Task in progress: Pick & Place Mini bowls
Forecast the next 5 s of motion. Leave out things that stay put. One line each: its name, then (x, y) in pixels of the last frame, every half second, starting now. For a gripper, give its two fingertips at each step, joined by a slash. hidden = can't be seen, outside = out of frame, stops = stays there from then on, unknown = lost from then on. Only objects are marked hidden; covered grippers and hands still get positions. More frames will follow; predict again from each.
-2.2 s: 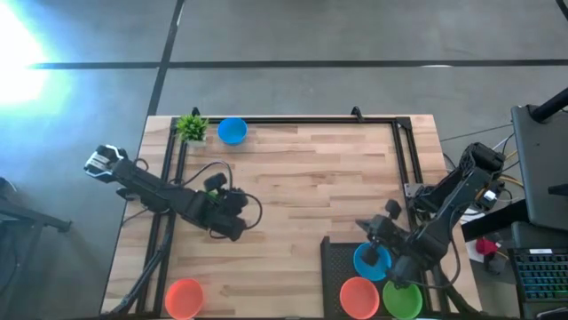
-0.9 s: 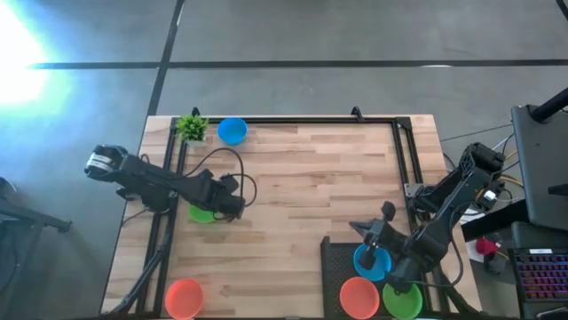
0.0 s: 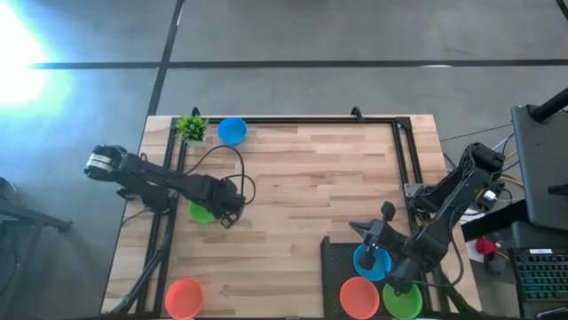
green mini bowl: (204, 207) (204, 207) (204, 207) (205, 206) (215, 198) (232, 184) (249, 173) (271, 173) (292, 173) (303, 176) (306, 178)
robot's left gripper: (220, 204)/(222, 207) (220, 208)/(223, 211) (220, 210)/(223, 212) (218, 209)/(221, 212) (220, 208)/(222, 210) (226, 207)/(226, 207) (254, 188)/(254, 188) (278, 180)/(278, 180) (284, 183)/(284, 183) (294, 184)/(294, 184) (296, 187)/(296, 187)
robot's right gripper: (350, 224)/(350, 224) (350, 224)/(350, 223) (350, 224)/(350, 223) (350, 224)/(350, 223) (350, 224)/(350, 223) (350, 224)/(350, 223) (345, 215)/(346, 213) (335, 197)/(341, 190) (329, 187)/(336, 181) (320, 190)/(325, 183) (319, 182)/(324, 175)

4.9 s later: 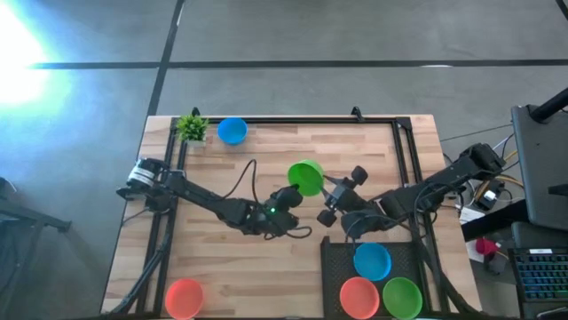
green mini bowl: (306, 178) (305, 180) (305, 180) (305, 180) (318, 174) (330, 177) (343, 217) (365, 258) (386, 287) (402, 296) (403, 298)
robot's left gripper: (296, 186)/(296, 186) (296, 189)/(296, 189) (296, 190)/(296, 190) (297, 189)/(296, 190) (296, 195)/(294, 197) (288, 191)/(288, 194) (273, 180)/(274, 184) (270, 178)/(271, 182) (271, 179)/(272, 184) (275, 185)/(276, 190) (275, 184)/(276, 189)
robot's right gripper: (319, 184)/(324, 177) (319, 181)/(323, 176) (322, 177)/(322, 177) (321, 178)/(322, 178) (332, 164)/(332, 164) (345, 160)/(345, 160) (342, 198)/(342, 198) (368, 239)/(368, 239) (393, 269)/(393, 268) (418, 284)/(418, 284) (416, 285)/(416, 285)

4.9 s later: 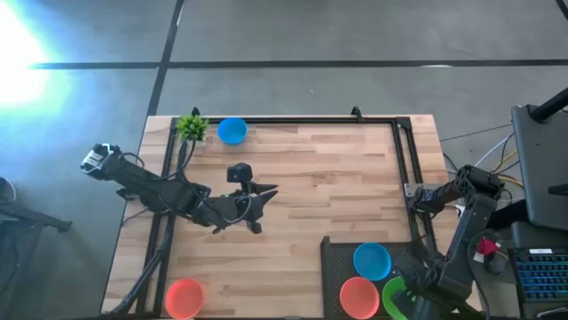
robot's left gripper: (275, 184)/(276, 189) (275, 184)/(276, 189) (275, 184)/(276, 189) (276, 184)/(276, 189) (276, 184)/(276, 189) (276, 184)/(276, 189) (276, 183)/(276, 188) (276, 184)/(276, 188) (273, 182)/(274, 187) (251, 189)/(252, 194) (221, 219)/(223, 223)
robot's right gripper: (416, 285)/(416, 285) (416, 284)/(416, 284) (416, 283)/(416, 283) (414, 286)/(419, 281) (418, 279)/(418, 279) (415, 282)/(415, 282) (419, 286)/(419, 286) (418, 287)/(418, 287) (414, 286)/(414, 286) (385, 260)/(385, 260) (359, 241)/(359, 241)

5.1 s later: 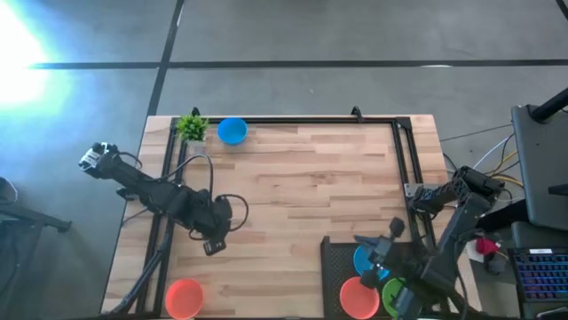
red mini bowl: (185, 299) (185, 299) (185, 299) (185, 299) (185, 299) (187, 298) (203, 288) (238, 240) (263, 185) (271, 166) (277, 168)
robot's left gripper: (219, 225)/(220, 229) (203, 254)/(202, 259) (197, 278)/(195, 283) (194, 279)/(192, 283) (195, 279)/(193, 284) (195, 283)/(194, 283) (207, 272)/(207, 272) (239, 224)/(239, 224) (253, 173)/(253, 173) (256, 158)/(256, 158) (262, 160)/(262, 160)
robot's right gripper: (355, 236)/(355, 236) (349, 223)/(349, 223) (355, 217)/(355, 217) (355, 219)/(355, 219) (355, 219)/(355, 219) (355, 219)/(355, 219) (354, 220)/(354, 220) (351, 224)/(351, 224) (344, 211)/(345, 211) (337, 199)/(337, 199) (318, 191)/(324, 184)

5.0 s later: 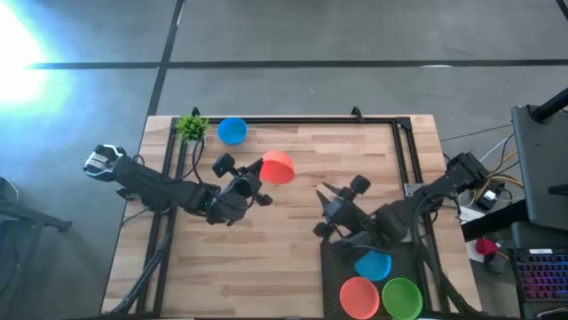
red mini bowl: (277, 168) (288, 175) (293, 181) (294, 184) (295, 186) (299, 186) (319, 210) (342, 241) (361, 277) (361, 296) (360, 298)
robot's left gripper: (262, 160)/(262, 160) (274, 166)/(274, 166) (282, 172)/(282, 172) (283, 180)/(283, 180) (283, 180)/(284, 182) (281, 183)/(283, 188) (274, 186)/(276, 191) (264, 182)/(266, 187) (262, 183)/(263, 189) (263, 191)/(264, 197) (263, 192)/(264, 197)
robot's right gripper: (318, 191)/(324, 184) (308, 185)/(313, 178) (306, 183)/(310, 176) (308, 177)/(309, 176) (308, 177)/(308, 177) (310, 174)/(310, 174) (318, 186)/(318, 185) (344, 215)/(344, 215) (359, 258)/(359, 258) (365, 275)/(365, 275) (363, 278)/(363, 278)

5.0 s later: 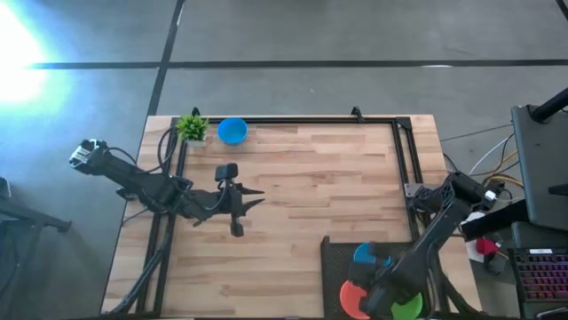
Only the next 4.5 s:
robot's left gripper: (263, 192)/(264, 197) (264, 191)/(264, 196) (263, 191)/(264, 196) (262, 191)/(263, 196) (262, 189)/(262, 195) (261, 185)/(262, 191) (252, 158)/(254, 162) (240, 132)/(243, 135) (237, 131)/(240, 133) (244, 135)/(246, 138)
robot's right gripper: (363, 278)/(363, 278) (363, 278)/(363, 278) (363, 281)/(363, 275) (365, 279)/(365, 274) (362, 279)/(362, 279) (364, 280)/(364, 280) (364, 257)/(365, 257) (354, 234)/(354, 234) (356, 212)/(356, 212) (356, 210)/(356, 210)

